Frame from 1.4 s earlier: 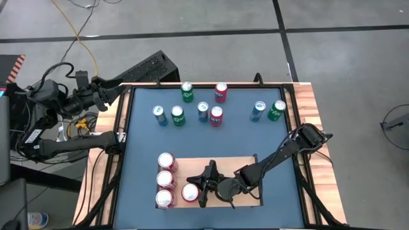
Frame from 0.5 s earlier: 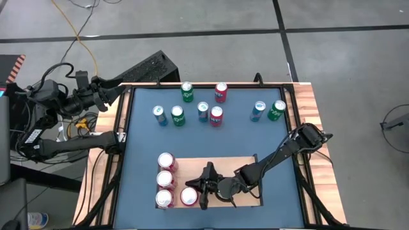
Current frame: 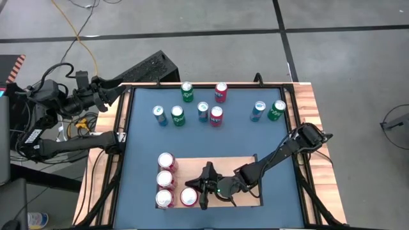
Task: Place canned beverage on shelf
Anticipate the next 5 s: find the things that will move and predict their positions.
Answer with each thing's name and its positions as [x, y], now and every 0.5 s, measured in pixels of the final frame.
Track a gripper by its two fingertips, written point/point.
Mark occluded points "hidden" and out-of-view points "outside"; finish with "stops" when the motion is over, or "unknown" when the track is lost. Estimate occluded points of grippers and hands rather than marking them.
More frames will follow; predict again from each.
robot's left gripper: [125, 79]/[127, 85] [125, 79]/[127, 85] [126, 81]/[128, 87] [134, 88]/[136, 93] [142, 84]/[147, 88] [146, 81]/[152, 85] [143, 79]/[148, 86] stops
robot's right gripper: [186, 183]/[186, 183] [184, 186]/[184, 186] [191, 174]/[191, 174] [219, 135]/[219, 134] [232, 121]/[237, 110] [214, 123]/[217, 110] [209, 117]/[213, 107] [212, 108]/[216, 97] [212, 115]/[215, 103] [214, 117]/[218, 106] [215, 116]/[218, 107]

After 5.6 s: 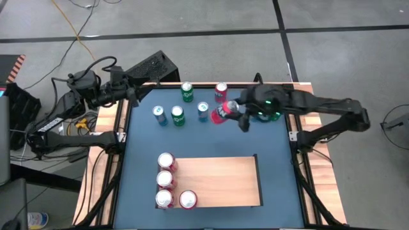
red soda can: [224, 112] [224, 135] [214, 149] [201, 172] stops
robot's left gripper: [150, 78]/[155, 84] [155, 80]/[157, 84] [151, 78]/[149, 83] [150, 85]/[146, 91] stops
robot's right gripper: [226, 114]/[230, 104] [233, 139]/[234, 126] [217, 154]/[217, 140] [203, 178]/[199, 164] [206, 179]/[200, 166] [206, 182]/[199, 169] [205, 184]/[196, 168] [204, 178]/[196, 160] [227, 146]/[227, 137] [217, 153]/[217, 153] [214, 157]/[214, 157]

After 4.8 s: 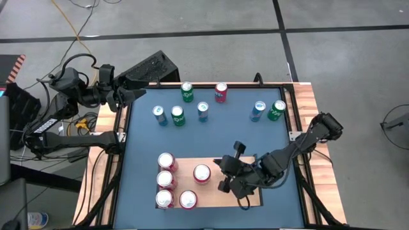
robot's right gripper: [214, 159]/[214, 159] [213, 158]/[213, 158] [207, 160]/[207, 160] [199, 165]/[199, 165] [196, 162]/[196, 162] [210, 167]/[210, 167] [208, 167]/[208, 167] [203, 167]/[203, 167] [211, 172]/[211, 172] [212, 171]/[212, 171] [215, 167]/[215, 167]

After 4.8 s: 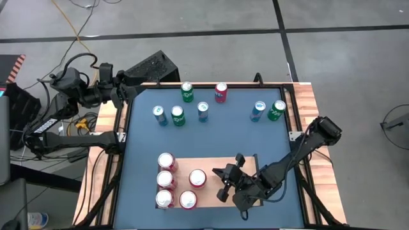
robot's left gripper: [147, 78]/[146, 85] [147, 76]/[146, 82] [146, 74]/[146, 80] [145, 73]/[146, 79] [145, 74]/[146, 79] [141, 74]/[142, 79] [136, 76]/[138, 81] [142, 84]/[145, 89] stops

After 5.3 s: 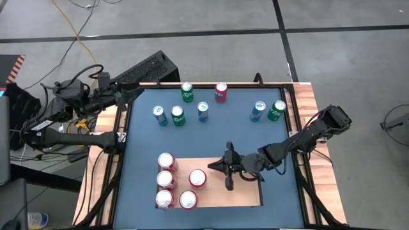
robot's left gripper: [141, 83]/[145, 88] [141, 83]/[145, 88] [141, 83]/[145, 88] [141, 84]/[145, 89] [142, 86]/[146, 92] [144, 91]/[145, 99] stops
robot's right gripper: [208, 166]/[208, 166] [209, 167]/[209, 167] [208, 167]/[208, 167] [208, 167]/[208, 167] [208, 167]/[208, 167] [208, 166]/[208, 166] [212, 178]/[212, 178] [204, 183]/[204, 183] [205, 181]/[205, 181] [208, 174]/[208, 174] [204, 173]/[204, 173]

